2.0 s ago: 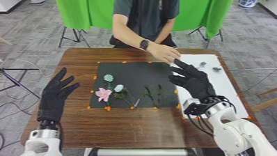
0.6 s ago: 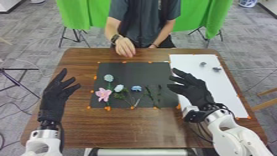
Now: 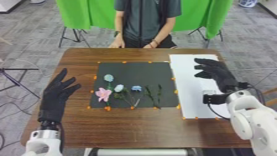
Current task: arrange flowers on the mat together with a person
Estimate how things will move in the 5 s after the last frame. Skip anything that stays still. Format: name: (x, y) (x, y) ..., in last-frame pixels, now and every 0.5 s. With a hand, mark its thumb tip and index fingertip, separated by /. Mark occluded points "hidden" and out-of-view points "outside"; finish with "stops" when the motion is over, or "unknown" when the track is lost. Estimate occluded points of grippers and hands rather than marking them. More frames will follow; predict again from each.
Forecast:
left robot hand: (80, 85)/(75, 78) (81, 85)/(76, 78) (81, 84)/(76, 77) (82, 83)/(77, 76) (84, 82)/(79, 75) (85, 81)/(80, 74) (84, 81)/(79, 74) (84, 81)/(80, 74) (85, 80)/(80, 74) (85, 80)/(81, 73) (83, 80)/(78, 74)
right robot hand: (195, 76)/(195, 67) (213, 63)/(213, 56) (215, 70)/(216, 63) (215, 76)/(217, 68) (213, 75)/(215, 69) (213, 70)/(215, 66) (210, 65)/(215, 62) (209, 70)/(213, 65) (208, 73)/(212, 67) (207, 71)/(208, 66) (190, 67)/(189, 62)

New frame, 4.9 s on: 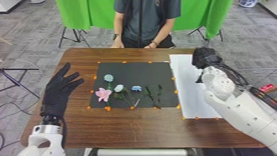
grey-blue flower head: hidden hidden (203, 64) (203, 64) hidden hidden hidden (203, 64) (203, 64) hidden (162, 84)
left robot hand: (83, 80)/(78, 74) (84, 79)/(79, 73) (84, 79)/(80, 72) (85, 80)/(81, 73) (85, 81)/(81, 74) (84, 82)/(80, 75) (84, 82)/(79, 76) (84, 83)/(79, 76) (85, 84)/(79, 77) (85, 85)/(80, 78) (85, 86)/(80, 79)
right robot hand: (194, 65)/(193, 61) (172, 75)/(170, 69) (150, 84)/(147, 77) (145, 87)/(143, 80) (150, 77)/(148, 70) (157, 59)/(156, 52) (167, 64)/(166, 57) (168, 78)/(169, 69) (165, 84)/(167, 75) (164, 88)/(167, 79) (163, 88)/(165, 79)
human hand on the left: (124, 48)/(120, 51) (124, 48)/(120, 51) (124, 48)/(120, 51) (124, 48)/(120, 51) (124, 48)/(120, 51) (124, 48)/(120, 51) (124, 48)/(120, 51) (131, 44)/(128, 48) (175, 55)/(176, 58) (182, 71)/(186, 72) (165, 74)/(164, 79)

